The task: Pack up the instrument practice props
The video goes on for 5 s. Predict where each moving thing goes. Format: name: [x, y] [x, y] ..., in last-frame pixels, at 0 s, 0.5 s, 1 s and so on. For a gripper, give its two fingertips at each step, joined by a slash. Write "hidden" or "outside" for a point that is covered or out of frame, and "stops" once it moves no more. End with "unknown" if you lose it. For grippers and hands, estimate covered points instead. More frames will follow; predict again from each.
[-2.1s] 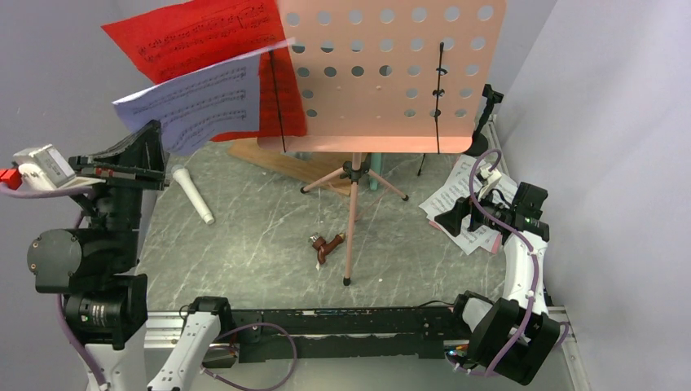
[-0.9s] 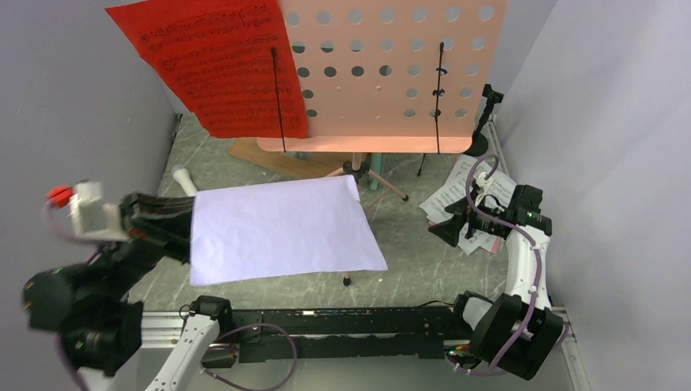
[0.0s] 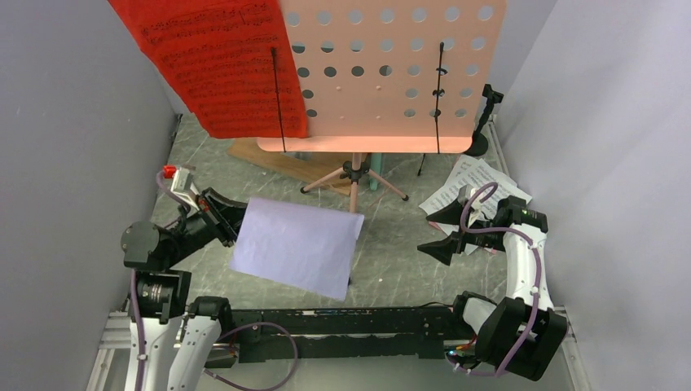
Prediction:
lavender music sheet: [298, 246] [322, 246] [347, 246] [371, 246] [375, 227] [383, 237] [392, 237] [423, 218] [463, 203] [459, 208] [459, 208]
robot's left gripper: [273, 208]/[273, 208] [289, 224]/[289, 224] [330, 242]/[330, 242] [342, 239]/[342, 239] [339, 238]/[339, 238] [353, 245]/[353, 245] [355, 247]/[355, 247] [330, 241]/[342, 245] [297, 246]/[315, 250] [266, 235]/[288, 241] [240, 200]/[272, 212]
robot's right gripper: [418, 246]/[426, 218] [414, 250]/[422, 220] [408, 257]/[412, 225] [406, 259]/[409, 227] [406, 259]/[409, 227] [405, 253]/[407, 225] [409, 223]/[409, 222] [450, 203]/[450, 202] [496, 190]/[501, 190] [478, 174]/[507, 175] [437, 210]/[458, 199]

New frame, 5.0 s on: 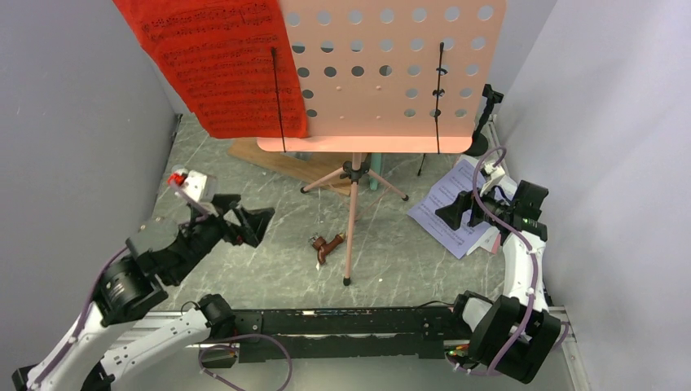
robot's left gripper: [241, 196]/[274, 208] [227, 158]/[266, 171] [231, 141]/[272, 157] [225, 126]/[269, 143] [176, 149]/[224, 164] [220, 188]/[258, 204] [194, 191]/[229, 195] [157, 203]/[178, 177] [138, 137]/[151, 110] [153, 99]/[157, 92] [178, 85]/[182, 93]

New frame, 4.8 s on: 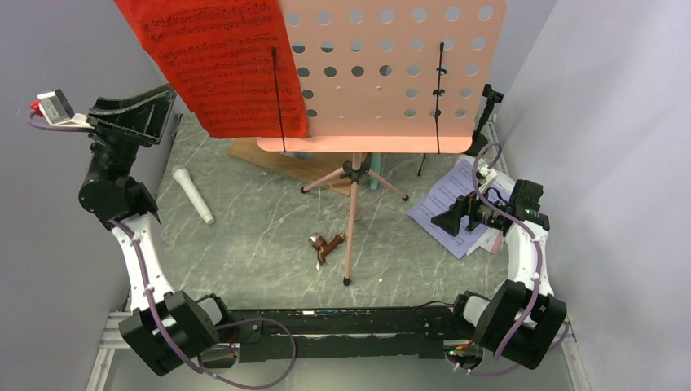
red music sheet: [220, 56] [220, 56] [219, 59] [193, 96] [203, 134] [213, 171] [242, 221] [274, 249] [290, 259] [297, 260] [310, 279]
robot's left gripper: [169, 85]/[172, 91] [199, 89]/[204, 96] [197, 87]/[197, 87] [161, 90]/[161, 90] [175, 140]/[175, 140] [204, 200]/[204, 200] [235, 231]/[235, 231] [270, 254]/[270, 254] [282, 254]/[282, 254] [288, 254]/[288, 254] [302, 265]/[302, 265]
robot's right gripper: [432, 219]/[449, 207] [432, 219]/[448, 207] [432, 219]/[448, 207] [431, 219]/[448, 208] [431, 220]/[447, 208] [429, 221]/[445, 209] [426, 224]/[441, 211] [424, 227]/[437, 211] [421, 230]/[433, 213] [420, 232]/[430, 213] [420, 236]/[428, 215]

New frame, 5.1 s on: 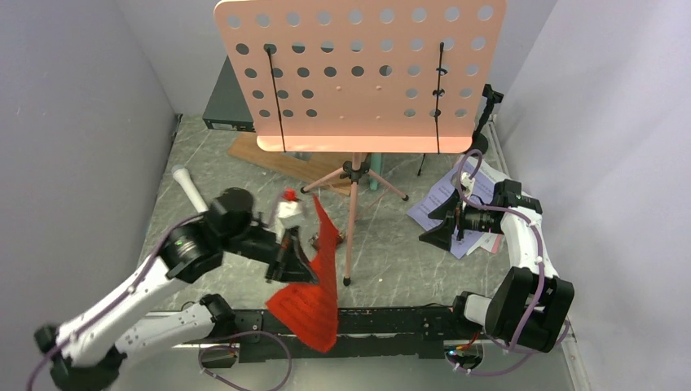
red music sheet: [314, 287] [338, 277] [349, 259] [359, 250] [358, 246] [365, 245] [397, 235] [453, 217] [464, 202] stops
robot's left gripper: [319, 280]/[319, 280] [355, 276]/[355, 276] [389, 301]/[389, 301] [345, 256]/[345, 256] [343, 248]/[343, 248] [346, 242]/[346, 242] [325, 226]/[338, 252] [290, 228]/[310, 258] [290, 230]/[314, 255] [301, 237]/[325, 256] [321, 222]/[344, 239]
robot's right gripper: [420, 236]/[428, 215] [417, 247]/[422, 220] [414, 251]/[417, 222] [414, 251]/[417, 222] [413, 253]/[415, 223] [411, 248]/[412, 233] [436, 228]/[436, 228] [496, 199]/[497, 198] [498, 184]/[514, 183] [453, 196]/[469, 193] [425, 230]/[436, 205]

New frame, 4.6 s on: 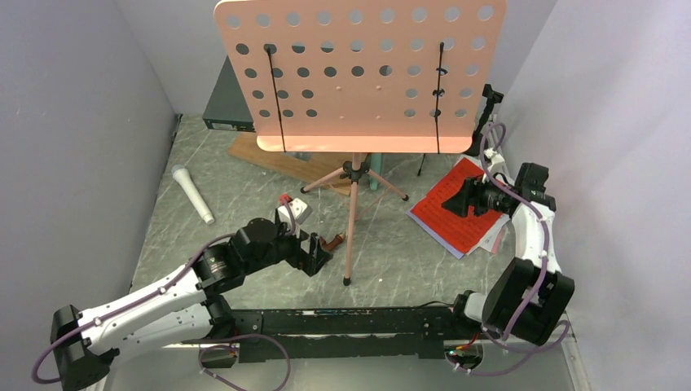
robot's left gripper: [308, 235]/[332, 253] [322, 217]/[344, 232] [324, 188]/[336, 201] [339, 173]/[348, 184] [344, 172]/[349, 177] [345, 174]/[347, 175] [342, 176]/[343, 174] [332, 182]/[337, 167] [310, 222]/[320, 210] [317, 221]/[333, 233] [340, 214]/[359, 233]
robot's right gripper: [442, 204]/[457, 198] [423, 235]/[433, 208] [422, 237]/[432, 209] [421, 237]/[432, 209] [421, 238]/[431, 210] [421, 238]/[430, 210] [420, 238]/[430, 211] [420, 239]/[430, 211] [421, 236]/[428, 205] [410, 219]/[416, 189] [379, 198]/[388, 169]

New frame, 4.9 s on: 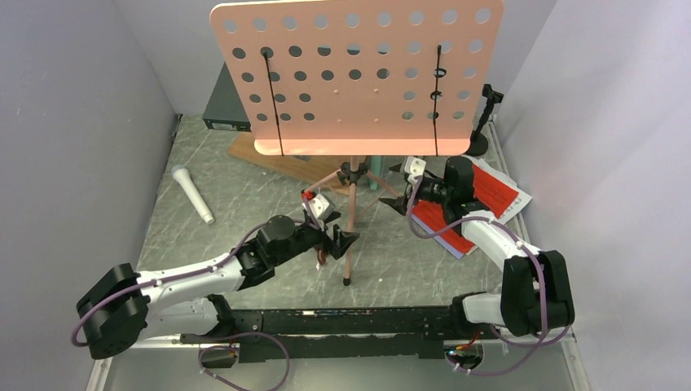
pink perforated music stand: [357, 98] [357, 105] [354, 113] [342, 124] [361, 116] [388, 99] [391, 94] [391, 97] [389, 100] [390, 99] [393, 96]
robot's left gripper: [340, 214]/[358, 234] [353, 212]/[356, 214] [356, 203]/[359, 206] [362, 201]/[365, 204] [368, 200]/[371, 202] [368, 197]/[377, 208] [352, 207]/[365, 232] [378, 195]/[385, 236] [396, 161]/[398, 191] [388, 140]/[389, 157] [386, 141]/[386, 141]
robot's right gripper: [379, 199]/[389, 170] [374, 183]/[374, 182] [369, 189]/[370, 187] [371, 192]/[372, 190] [378, 190]/[379, 188] [385, 184]/[385, 183] stops

